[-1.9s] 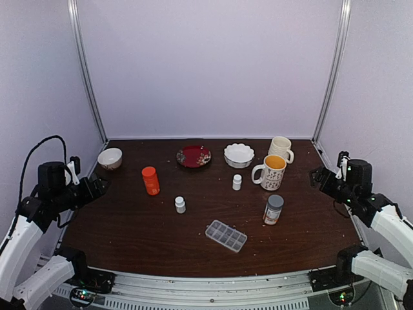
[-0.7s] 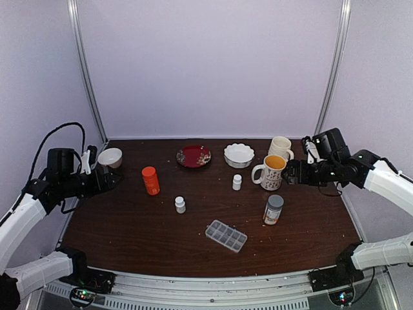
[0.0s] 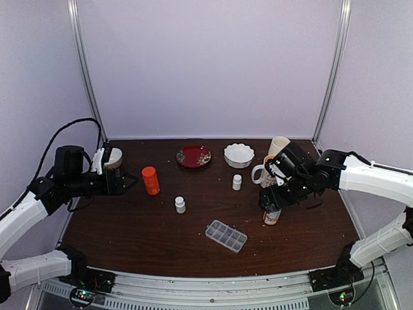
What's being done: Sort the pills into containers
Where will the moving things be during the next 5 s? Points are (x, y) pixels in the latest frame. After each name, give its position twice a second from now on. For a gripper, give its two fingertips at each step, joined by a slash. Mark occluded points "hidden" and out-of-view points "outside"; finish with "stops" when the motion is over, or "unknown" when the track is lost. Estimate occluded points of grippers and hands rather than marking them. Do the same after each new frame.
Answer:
clear plastic pill organizer: (226, 236) (226, 236) (226, 236) (221, 232) (209, 225) (205, 224) (205, 224) (205, 224) (205, 224) (204, 225) (202, 226)
robot's left gripper: (122, 181)/(138, 179) (125, 185)/(141, 184) (124, 187)/(140, 185) (125, 188)/(141, 186) (128, 192)/(143, 187) (143, 201)/(159, 198) (165, 216)/(181, 215) (175, 220)/(188, 218) (179, 223)/(191, 220) (181, 225)/(194, 221) (183, 227)/(196, 223)
robot's right gripper: (260, 205)/(284, 197) (221, 228)/(243, 211) (220, 245)/(239, 227) (220, 244)/(234, 231) (197, 226)/(220, 220) (203, 217)/(229, 211) (204, 230)/(226, 226) (199, 230)/(216, 230) (214, 224)/(228, 223) (204, 231)/(218, 230) (211, 225)/(222, 226)

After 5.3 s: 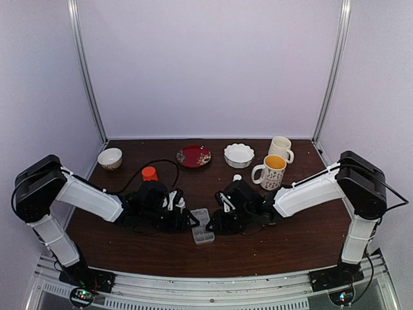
robot's left gripper: (187, 227)/(199, 224) (192, 225)/(200, 222) (200, 219)/(205, 215) (202, 217)/(207, 212) (203, 218)/(207, 214) (203, 224)/(206, 220) (187, 224)/(200, 220) (183, 231)/(207, 233) (188, 235)/(214, 242) (188, 234)/(206, 240) (185, 234)/(202, 239)
robot's right gripper: (207, 229)/(214, 230) (205, 232)/(211, 233) (198, 230)/(215, 233) (196, 227)/(215, 233) (200, 223)/(215, 233) (204, 217)/(221, 228) (203, 213)/(222, 220) (213, 220)/(228, 225) (221, 217)/(236, 222) stops

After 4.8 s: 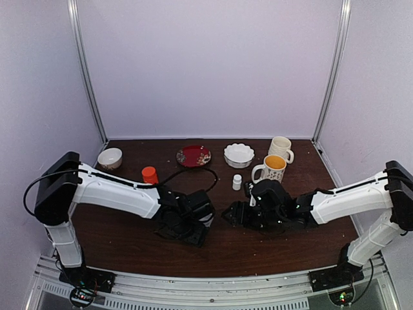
clear plastic pill organizer: (201, 225) (204, 223) (211, 221) (211, 220) (212, 219) (212, 216) (211, 218) (209, 219) (211, 218) (209, 216) (205, 212)
robot's left gripper: (185, 235)/(203, 241) (192, 234)/(207, 236) (201, 232)/(216, 233) (201, 231)/(215, 233) (200, 230)/(214, 233) (201, 227)/(216, 230) (193, 231)/(208, 234) (197, 231)/(211, 233) (201, 230)/(214, 233) (198, 227)/(212, 232) (193, 222)/(209, 229)
robot's right gripper: (223, 215)/(238, 219) (216, 213)/(229, 218) (206, 218)/(217, 223) (208, 217)/(220, 224) (211, 218)/(219, 223) (214, 216)/(222, 221) (215, 209)/(221, 214) (214, 215)/(223, 221) (214, 220)/(219, 223) (214, 221)/(218, 223) (212, 218)/(216, 221)

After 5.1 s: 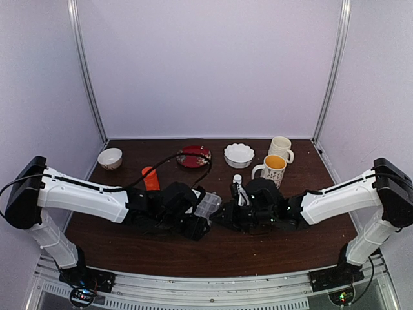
clear plastic pill organizer: (204, 212) (197, 214) (202, 218) (209, 218) (206, 216) (202, 212) (200, 214) (203, 219) (211, 219) (210, 216) (206, 212)
robot's left gripper: (191, 221)/(207, 228) (178, 219)/(195, 226) (195, 229)/(208, 232) (199, 229)/(211, 232) (195, 226)/(210, 232) (189, 220)/(205, 230) (185, 216)/(202, 226) (193, 228)/(208, 234) (201, 229)/(216, 235) (197, 224)/(212, 232) (190, 217)/(206, 228)

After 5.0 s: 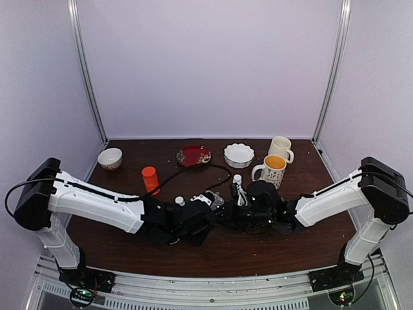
clear plastic pill organizer: (205, 212) (205, 213) (206, 217) (207, 221) (208, 225) stops
robot's left gripper: (190, 217)/(206, 228) (190, 219)/(206, 229) (199, 227)/(214, 235) (195, 230)/(211, 238) (194, 233)/(209, 241) (197, 234)/(213, 242) stops
robot's right gripper: (209, 217)/(212, 219) (214, 219)/(221, 225) (211, 217)/(221, 225) (217, 222)/(222, 227) (217, 221)/(222, 227) (215, 223)/(224, 230) (214, 225)/(225, 233) (216, 226)/(222, 231) (218, 229)/(221, 231) (216, 226)/(222, 231) (216, 225)/(221, 229)

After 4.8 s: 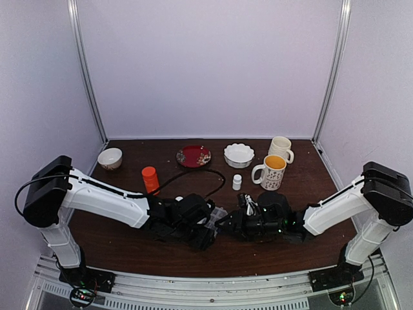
robot's right gripper: (216, 224)/(221, 229) (218, 229)/(222, 232) (213, 223)/(221, 230) (213, 224)/(221, 231) (222, 223)/(230, 230) (224, 224)/(232, 231) (228, 228)/(230, 230) (221, 229)/(221, 229) stops

